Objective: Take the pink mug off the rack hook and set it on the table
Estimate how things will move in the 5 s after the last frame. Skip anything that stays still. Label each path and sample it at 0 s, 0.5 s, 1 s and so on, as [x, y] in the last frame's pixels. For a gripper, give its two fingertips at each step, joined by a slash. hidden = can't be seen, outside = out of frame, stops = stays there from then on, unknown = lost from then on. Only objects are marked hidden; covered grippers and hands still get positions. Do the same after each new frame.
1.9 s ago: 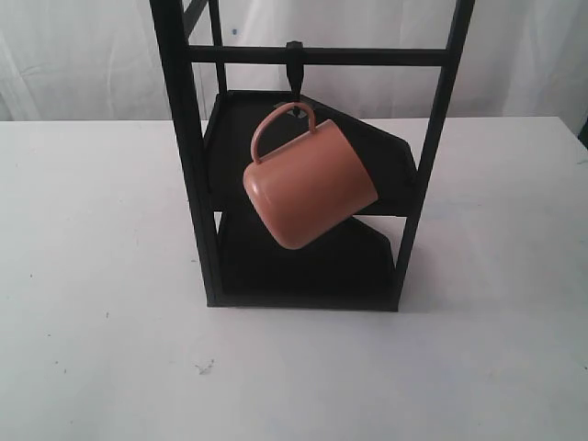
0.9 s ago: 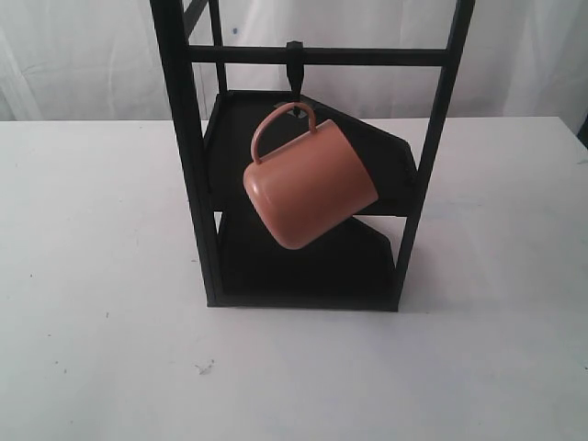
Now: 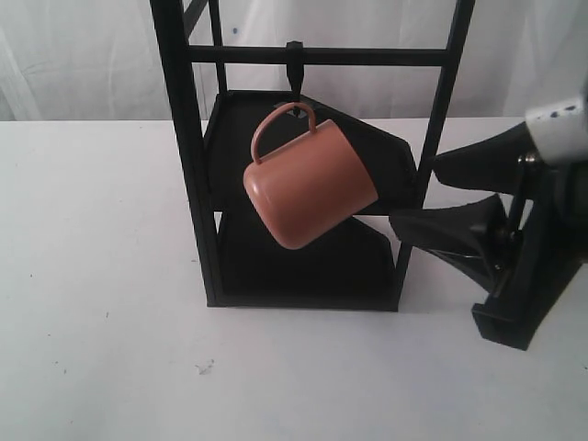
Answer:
pink mug: [309, 180] [309, 180] [309, 180] [304, 182] [301, 184] [303, 183] [300, 183] [295, 184] [301, 183] stops
robot's right gripper: [395, 228]/[435, 170] [362, 238]/[402, 180] [345, 219]/[385, 161] [319, 226]/[354, 170] [310, 233]/[344, 177] [303, 245]/[337, 192] [278, 244]/[311, 189] [261, 225]/[297, 172] [262, 233]/[298, 183] [262, 233]/[297, 186] [260, 241]/[295, 196]

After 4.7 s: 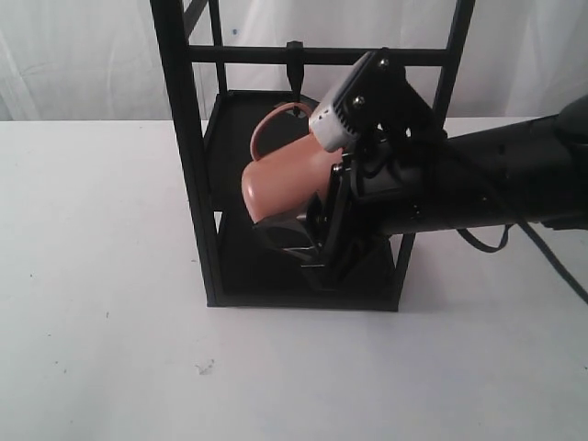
pink mug: [305, 182] [300, 183] [300, 176] [303, 167] [303, 165] [299, 176] [295, 236] [306, 293] [323, 326] [327, 347] [318, 370]
robot's right gripper: [261, 237]/[296, 190] [259, 240]/[295, 195] [265, 223]/[274, 212] [271, 207]/[279, 194] [271, 203]/[280, 191] [268, 232]/[275, 217] [272, 280]/[277, 263] [298, 360]/[302, 340] [326, 390]/[329, 369] [344, 418]/[346, 398] [313, 439]/[314, 420]

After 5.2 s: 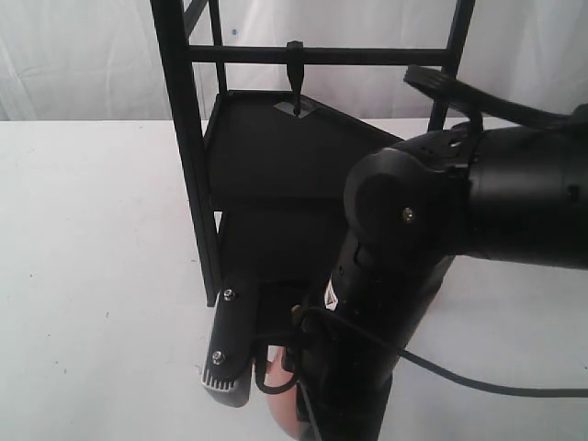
pink mug: [312, 379] [308, 376] [304, 373] [300, 370] [299, 369] [297, 367] stops
robot's right gripper: outside/[313, 423] [304, 431]/[305, 412] [301, 427]/[302, 409] [298, 431]/[299, 413] [296, 431]/[298, 414] [293, 427]/[295, 410] [292, 430]/[294, 414] [287, 427]/[290, 411] [288, 429]/[290, 413] [286, 437]/[291, 407] [283, 428]/[289, 396]

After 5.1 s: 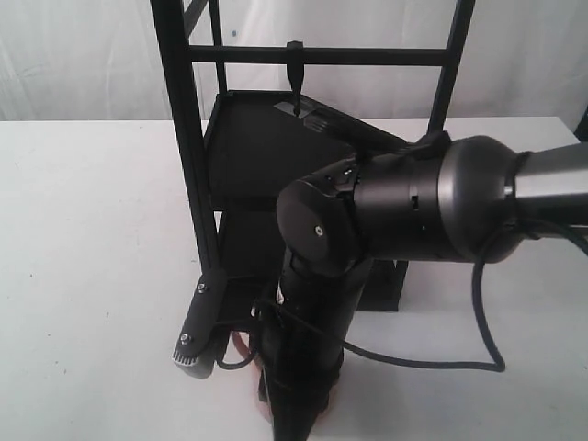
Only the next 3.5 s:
robot's right gripper: [283, 424]/[289, 392] [269, 340]/[280, 305] [331, 268]/[332, 268] [393, 284]/[393, 284] [478, 294]/[478, 294] outside outside outside

